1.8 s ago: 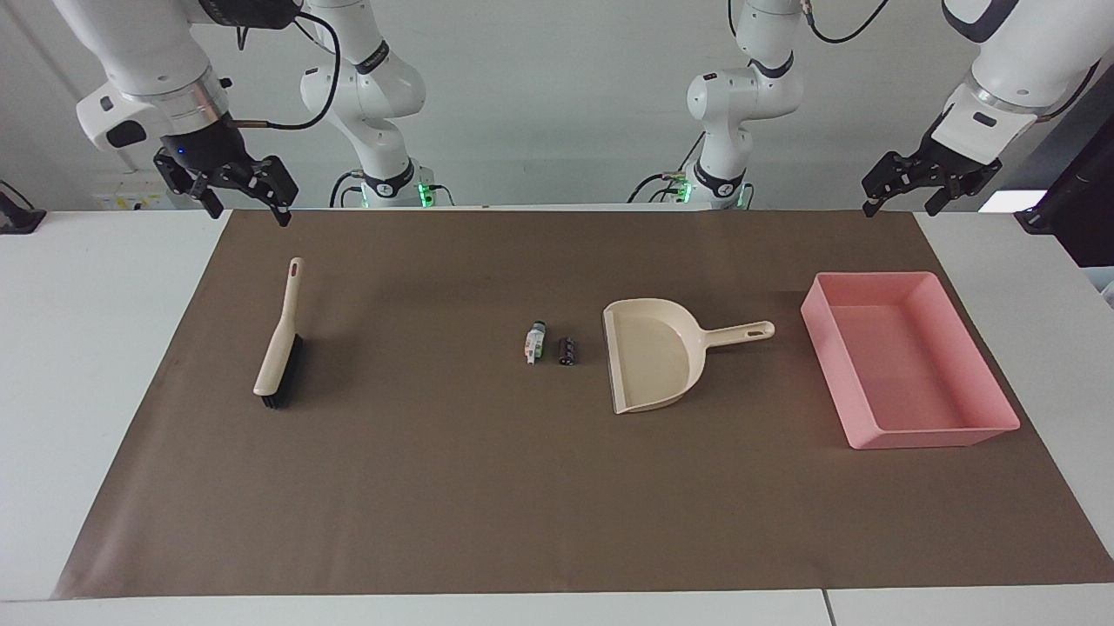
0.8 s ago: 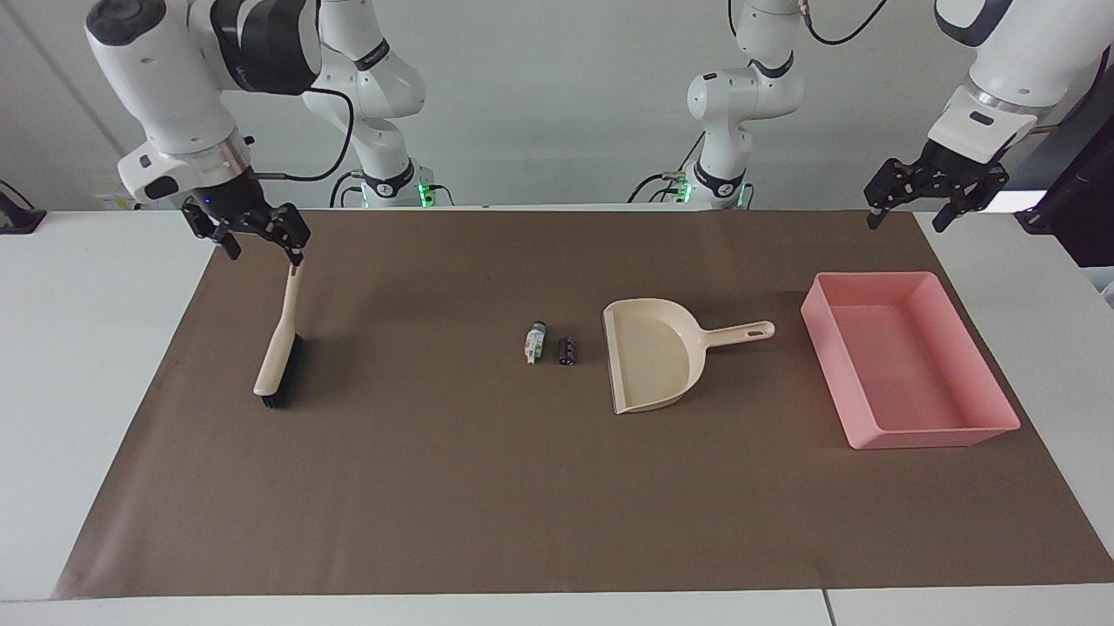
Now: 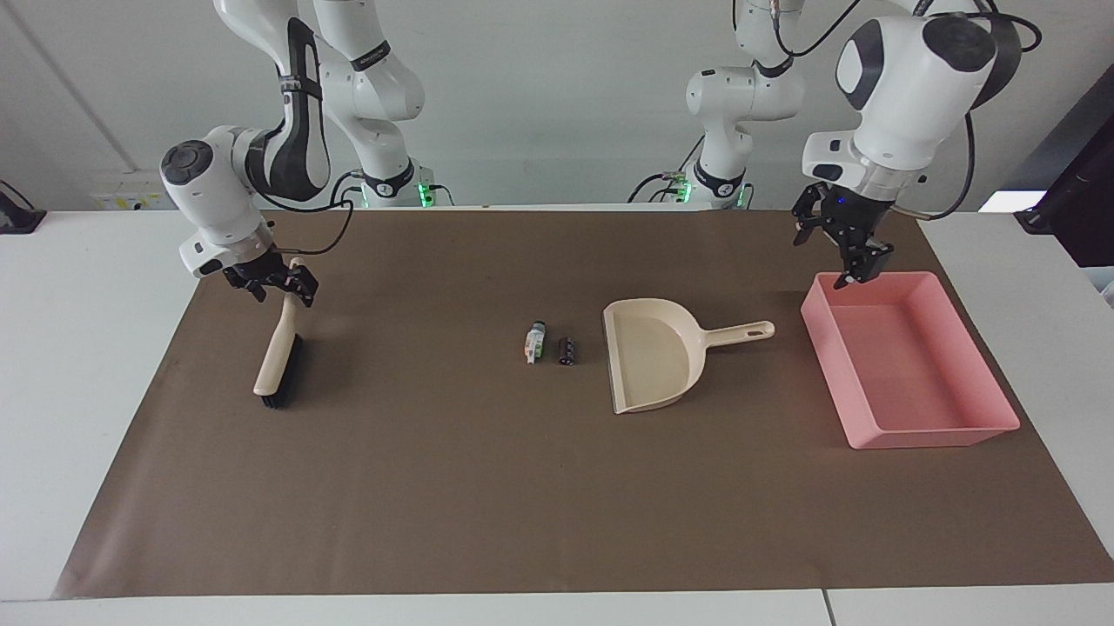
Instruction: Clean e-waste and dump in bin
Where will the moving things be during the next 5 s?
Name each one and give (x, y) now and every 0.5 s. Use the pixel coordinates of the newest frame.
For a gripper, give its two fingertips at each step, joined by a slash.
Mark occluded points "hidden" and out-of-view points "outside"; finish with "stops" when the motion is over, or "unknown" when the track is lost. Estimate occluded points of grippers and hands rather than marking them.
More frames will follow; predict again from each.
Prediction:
beige hand brush: (280, 343) (280, 343) (277, 343) (287, 341) (351, 333) (453, 317) (489, 315) (531, 316) (581, 301) (597, 279) (491, 284)
beige dustpan: (661, 351) (661, 351) (661, 351) (661, 351) (662, 355) (670, 357) (650, 343) (638, 334) (634, 330) (640, 331) (650, 325)
white and orange electrical switch: (534, 343) (534, 343) (534, 343) (534, 343) (534, 343) (534, 343) (534, 343) (558, 336) (606, 327) (650, 321) (658, 316)
small black electronic component: (566, 351) (566, 351) (566, 351) (566, 351) (566, 351) (566, 351) (566, 351) (576, 352) (601, 359) (628, 367) (641, 362)
robot's left gripper: (808, 243)/(847, 282) (739, 287)/(759, 326) (720, 314)/(737, 352) (714, 319)/(729, 353) (714, 329)/(726, 354) (725, 333)/(732, 347) (706, 320)/(711, 334) (691, 319)/(693, 334) (690, 318)/(692, 333) (693, 323)/(695, 338) (702, 317)/(705, 332)
robot's right gripper: (263, 300)/(308, 304) (266, 300)/(310, 305) (276, 304)/(303, 307) (286, 305)/(298, 306) (339, 296)/(353, 295) (454, 275)/(467, 275) (483, 275)/(496, 275) (505, 279)/(517, 278) (582, 260)/(594, 257) (591, 236)/(603, 232) (486, 231)/(500, 229)

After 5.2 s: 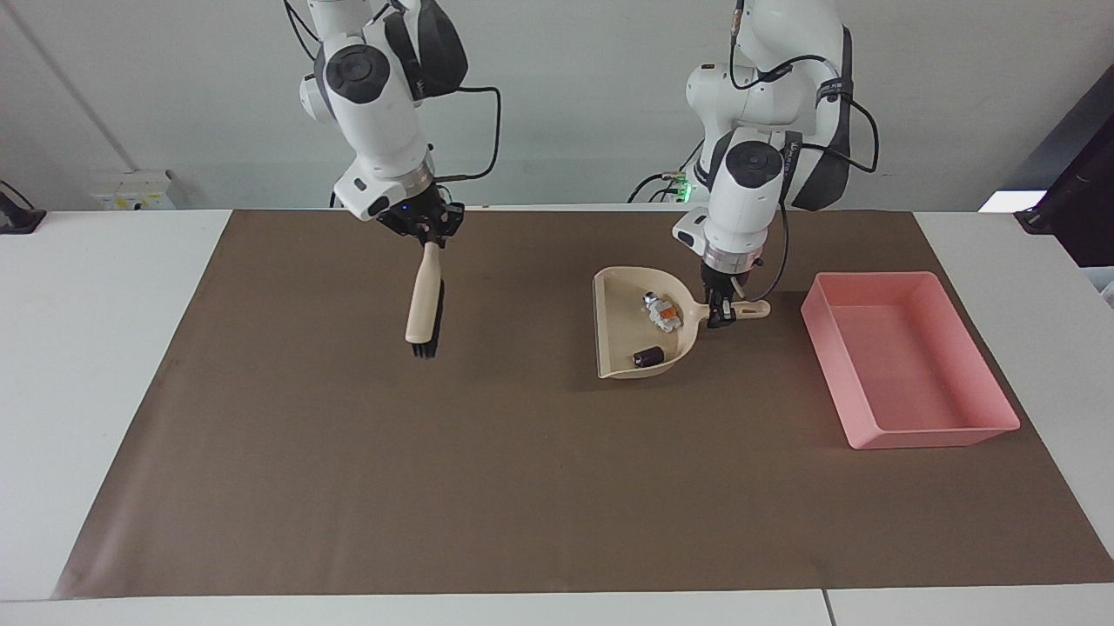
beige hand brush: (426, 292) (323, 332) (290, 341) stops
beige dustpan: (653, 320) (728, 325) (833, 310) (905, 327) (961, 316) (989, 313) (997, 322) (1013, 322) (1021, 298) (893, 304) (738, 320)
white and orange electrical switch: (661, 311) (735, 316) (833, 303) (905, 317) (969, 302) (1001, 296) (977, 313) (917, 344) (881, 376) stops
small black electronic component: (648, 356) (716, 349) (847, 348) (924, 344) (982, 330) (1013, 324) (974, 353) (879, 405) (869, 403) stops
robot's left gripper: (710, 312)/(714, 327) (781, 318)/(785, 333) (891, 304)/(900, 318) (966, 318)/(978, 332) (1040, 302)/(1049, 317) (1072, 291)/(1080, 307) (1073, 295)/(1083, 312) (1096, 280)/(1108, 297) (1109, 249)/outside (962, 280)/(968, 297) (790, 303)/(793, 319)
robot's right gripper: (425, 245)/(439, 245) (320, 289)/(334, 289) (289, 300)/(303, 300) (290, 302)/(304, 302) (275, 300)/(316, 300) (230, 308)/(284, 308) (203, 233)/(263, 242) (202, 220)/(261, 232) stops

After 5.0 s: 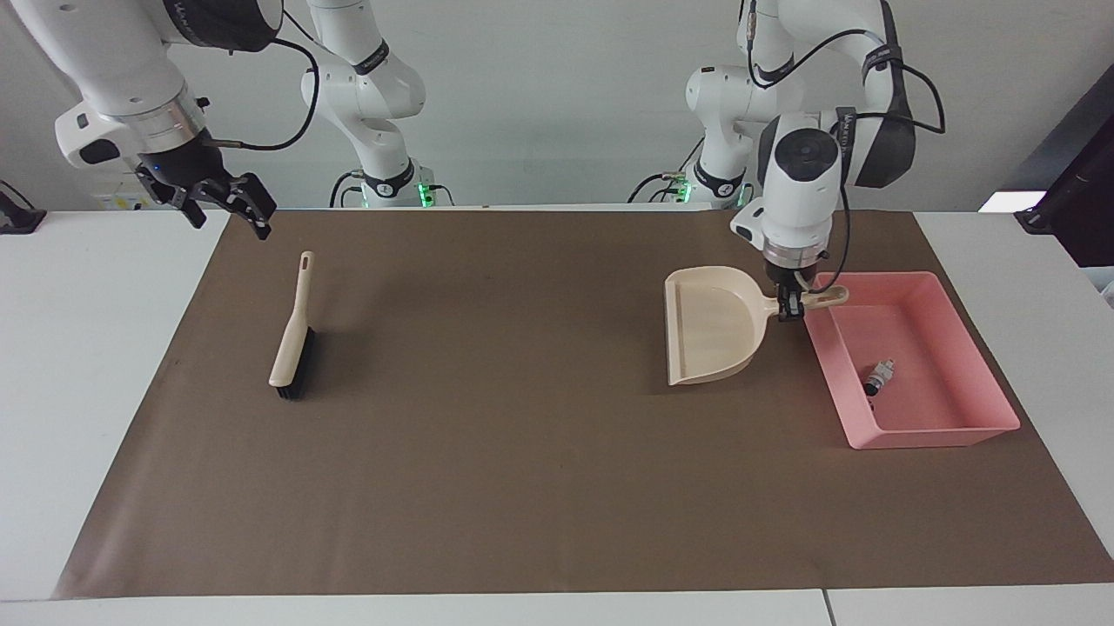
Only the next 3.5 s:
beige dustpan: (724, 322) (654, 329) (646, 330) (638, 330) stops
robot's left gripper: (779, 304)/(782, 320) (708, 317)/(709, 332) (699, 320)/(701, 334) (688, 317)/(690, 332) (692, 290)/(706, 326) (726, 283)/(774, 294) (815, 280)/(868, 279) (862, 240)/(921, 238)

